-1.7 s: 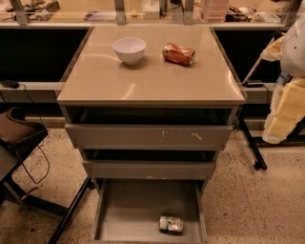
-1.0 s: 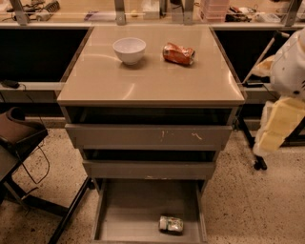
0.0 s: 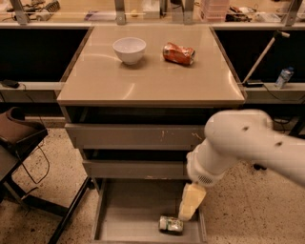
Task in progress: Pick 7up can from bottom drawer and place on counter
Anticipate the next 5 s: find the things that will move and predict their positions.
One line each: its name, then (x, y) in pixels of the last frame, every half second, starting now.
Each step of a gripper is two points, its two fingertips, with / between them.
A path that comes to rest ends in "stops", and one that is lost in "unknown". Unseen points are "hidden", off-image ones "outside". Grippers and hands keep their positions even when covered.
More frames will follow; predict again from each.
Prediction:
robot gripper: (184, 218)/(189, 157) (178, 222)/(184, 166) (171, 232)/(178, 180) (169, 239)/(176, 197) (169, 234)/(176, 197) (170, 228)/(178, 195) (172, 234)/(181, 203) (172, 238)/(180, 207) (170, 241)/(179, 209) (166, 242)/(177, 213) (167, 242)/(177, 212)

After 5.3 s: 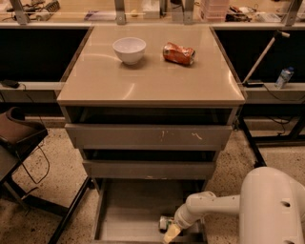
robot gripper: (166, 241)/(177, 212) (164, 240)/(175, 210) (160, 234)/(171, 203) (160, 238)/(171, 208) (160, 240)/(171, 209) (160, 241)/(171, 210) (160, 241)/(171, 210) (163, 242)/(174, 214) (168, 242)/(178, 217) (171, 241)/(179, 218) (173, 236)/(180, 220)

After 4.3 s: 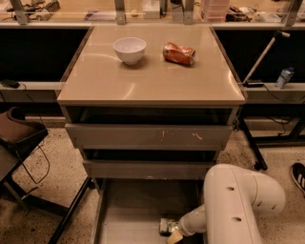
silver and green 7up can: (172, 227) (170, 225) (169, 222) (168, 221) (171, 220) (175, 219) (176, 219) stops
robot gripper: (170, 242)/(179, 218) (173, 238)/(180, 220) (175, 233)/(180, 222) (177, 231)/(180, 224) (180, 226)/(183, 220) (184, 218)/(186, 213) (184, 214)/(187, 210) (185, 212)/(187, 208) (182, 220)/(190, 203) (180, 230)/(195, 195) (179, 234)/(195, 195)

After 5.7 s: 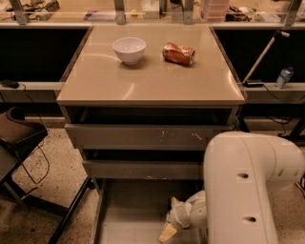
silver and green 7up can: (178, 219) (178, 219) (178, 219) (178, 219) (178, 219) (178, 219) (178, 219) (175, 219) (172, 220) (169, 220) (168, 219)
robot gripper: (161, 240)/(173, 200) (163, 236)/(175, 196) (165, 231)/(178, 192) (166, 228)/(179, 190) (165, 228)/(180, 192) (164, 227)/(180, 193) (163, 231)/(180, 198) (163, 232)/(181, 205) (163, 232)/(180, 208) (163, 230)/(177, 210) (163, 227)/(173, 213)

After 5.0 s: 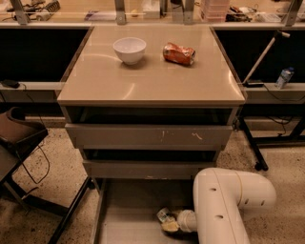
silver and green 7up can: (168, 219) (168, 220) (168, 218) (175, 218) (180, 224) (180, 213) (174, 192) (168, 175) (168, 171) (163, 128) (160, 108)
robot gripper: (163, 227)/(173, 213) (163, 227)/(173, 213) (165, 226)/(174, 212) (171, 228)/(181, 212) (175, 235)/(187, 216) (174, 224)/(186, 206) (168, 203)/(181, 184) (161, 187)/(174, 166) (161, 183)/(175, 162) (155, 141)/(170, 119) (152, 122)/(169, 98)

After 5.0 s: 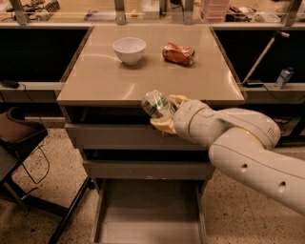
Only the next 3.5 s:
silver and green 7up can: (160, 108) (162, 103) (164, 86) (171, 52) (178, 44) (190, 59) (194, 69) (195, 67)
robot gripper: (152, 122)/(169, 98) (153, 117)/(171, 93) (158, 100)/(174, 77) (164, 67)/(182, 41) (173, 59)/(190, 33) (186, 71)/(202, 48) (190, 80)/(205, 58) (190, 78)/(205, 57)

